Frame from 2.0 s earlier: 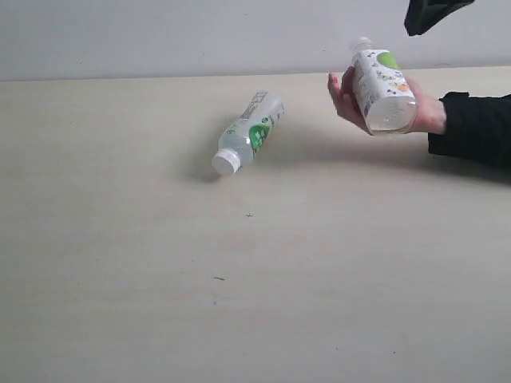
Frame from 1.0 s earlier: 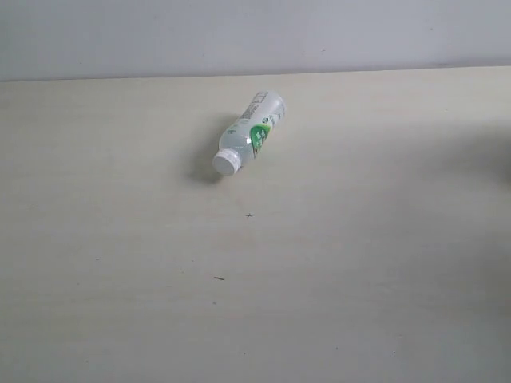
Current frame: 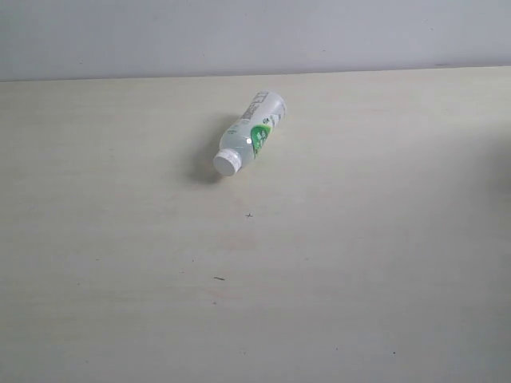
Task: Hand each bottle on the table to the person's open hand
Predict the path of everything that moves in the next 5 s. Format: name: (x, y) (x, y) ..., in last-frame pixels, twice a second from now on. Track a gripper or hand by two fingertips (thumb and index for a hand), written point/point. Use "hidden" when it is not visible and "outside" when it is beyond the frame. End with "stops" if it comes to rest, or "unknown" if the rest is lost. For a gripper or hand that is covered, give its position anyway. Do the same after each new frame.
person's hand: outside outside outside (361, 48)/(307, 93) (356, 55)/(304, 105) (357, 55)/(305, 103) (359, 53)/(307, 97) (361, 51)/(308, 95) stops
robot's left gripper: outside outside outside outside outside outside outside (67, 41)/(68, 41) (87, 9)/(88, 9) (37, 35)/(37, 35) (110, 107)/(111, 107)

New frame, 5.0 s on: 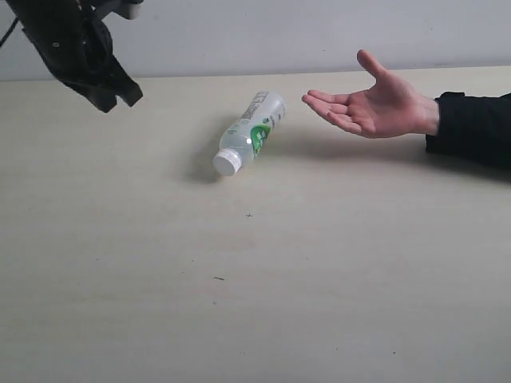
clear bottle with green label: (250, 132) (250, 132) (250, 132) (250, 132) (250, 132) (250, 132) (247, 132) (245, 126) (243, 100) (275, 97) (310, 93)
person's hand: (362, 53)/(310, 93) (362, 53)/(311, 92) (362, 53)/(311, 91) (362, 54)/(311, 90) (361, 55)/(312, 91) (360, 57)/(312, 93) (359, 58)/(312, 94) (359, 59)/(312, 94) (359, 60)/(313, 97) (362, 64)/(316, 101) (364, 67)/(319, 105)
robot's left gripper: (110, 107)/(111, 107) (190, 94)/(195, 96) (210, 78)/(242, 94) (210, 79)/(244, 96) (218, 95)/(256, 114) (231, 109)/(267, 129) (232, 126)/(265, 145) (232, 126)/(261, 144) (220, 90)/(255, 105) (256, 91)/(298, 102) (290, 90)/(337, 100)

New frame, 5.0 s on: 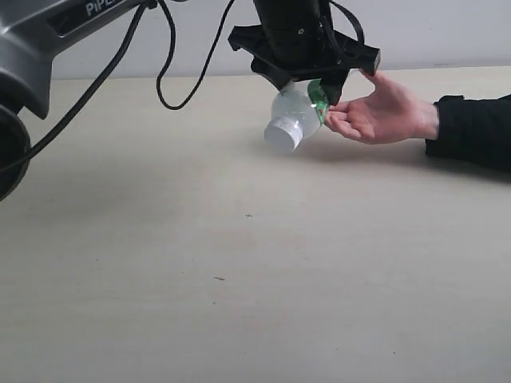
clear bottle with green label: (310, 93) (350, 112) (386, 97) (374, 101) (368, 104) (366, 108) (364, 117) (364, 117) (374, 103) hidden hidden
person's hand: (364, 67)/(319, 105) (367, 68)/(318, 106) (367, 68)/(313, 107) (375, 66)/(324, 108) (381, 65)/(331, 110) (383, 64)/(334, 111) (386, 58)/(336, 112) (382, 58)/(333, 112) (385, 60)/(337, 95) (493, 2)/(468, 2) outside
robot's left gripper: (290, 90)/(337, 100) (325, 109)/(378, 114) (365, 105)/(418, 95) (347, 112)/(393, 99) (351, 110)/(395, 98) (346, 119)/(390, 109) (348, 126)/(396, 117) (339, 123)/(395, 113) (329, 95)/(367, 96) (291, 110)/(292, 110) (243, 143)/(244, 143)

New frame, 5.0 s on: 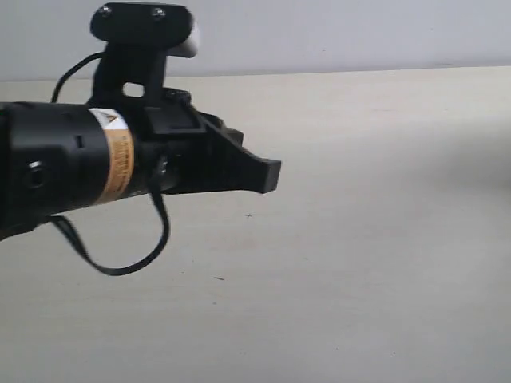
robot's left gripper: (243, 143)/(244, 143) (133, 150)/(134, 150) outside outside outside outside outside outside stops

